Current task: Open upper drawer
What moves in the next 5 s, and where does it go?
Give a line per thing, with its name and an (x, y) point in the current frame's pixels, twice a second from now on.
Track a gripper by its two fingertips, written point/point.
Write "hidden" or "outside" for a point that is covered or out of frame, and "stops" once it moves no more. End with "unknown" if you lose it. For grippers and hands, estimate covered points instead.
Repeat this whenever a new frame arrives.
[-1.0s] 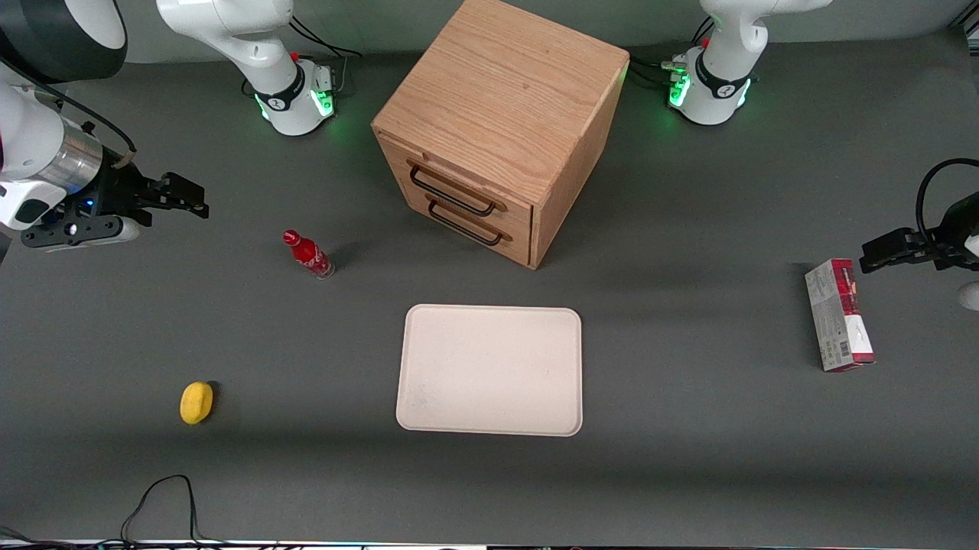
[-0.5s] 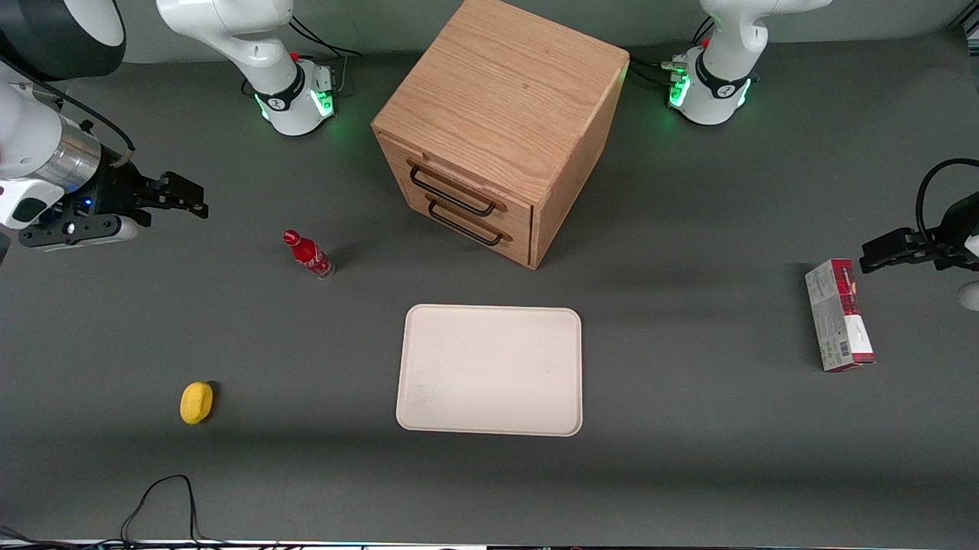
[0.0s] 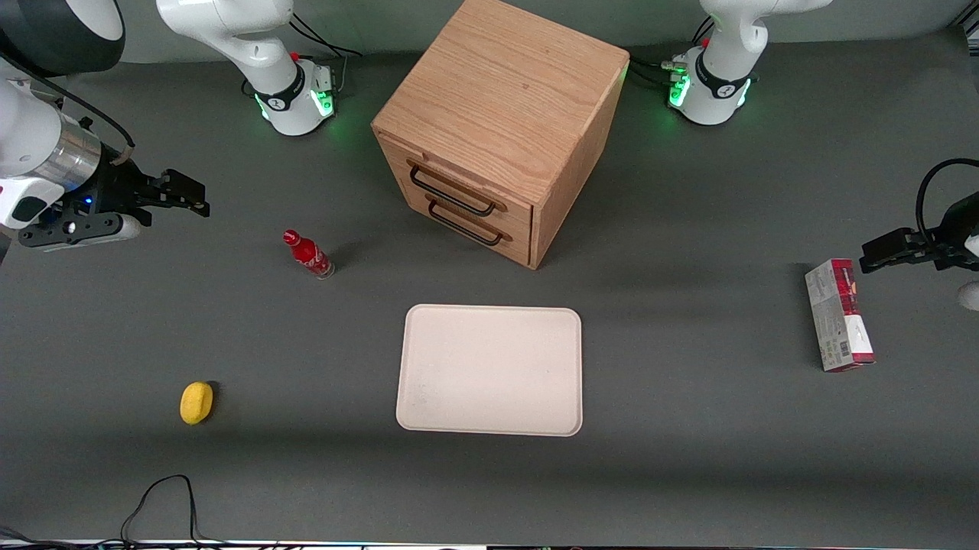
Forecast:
wooden upper drawer with black handle: (488, 137) (488, 137) (488, 137) (486, 140) (483, 144) (483, 144) (485, 142) (485, 142) (477, 153) (462, 176) (455, 189)
gripper: (153, 220)/(207, 212) (194, 235)/(250, 219) (341, 242)/(395, 227) (385, 223)/(433, 198) (399, 240)/(442, 214) (406, 236)/(443, 205) (405, 232)/(439, 197) (410, 229)/(442, 194) (404, 247)/(437, 214) (382, 270)/(419, 239) (377, 285)/(410, 249)

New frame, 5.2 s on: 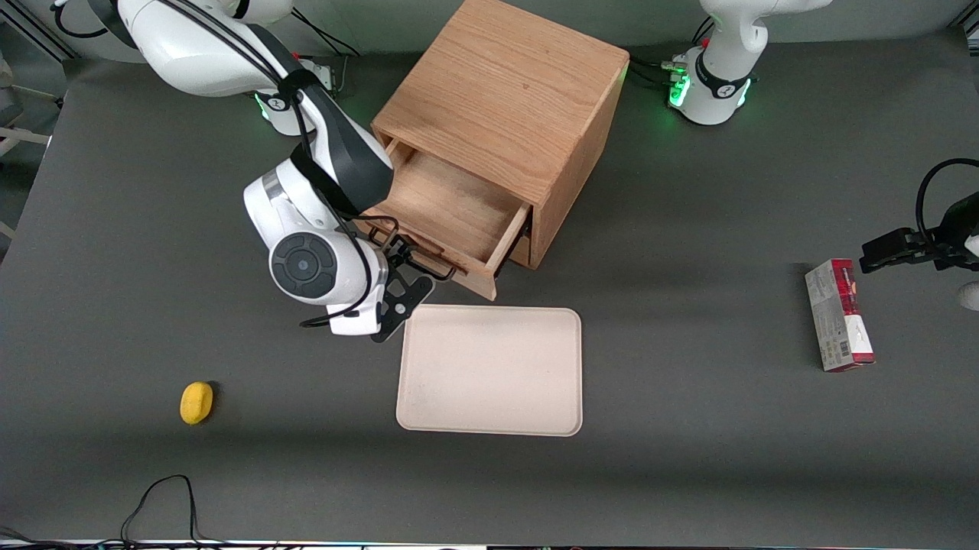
wooden upper drawer with black handle: (453, 192) (446, 202) (440, 211) (434, 221) (429, 229) (427, 233) (425, 237) stops
gripper: (374, 292)/(407, 256) (372, 303)/(404, 267) (362, 318)/(395, 282) (356, 329)/(388, 293) (352, 334)/(384, 300) (351, 333)/(383, 301) (340, 340)/(373, 309) (312, 348)/(346, 316) (203, 327)/(247, 300) (145, 270)/(194, 253) (144, 226)/(195, 221)

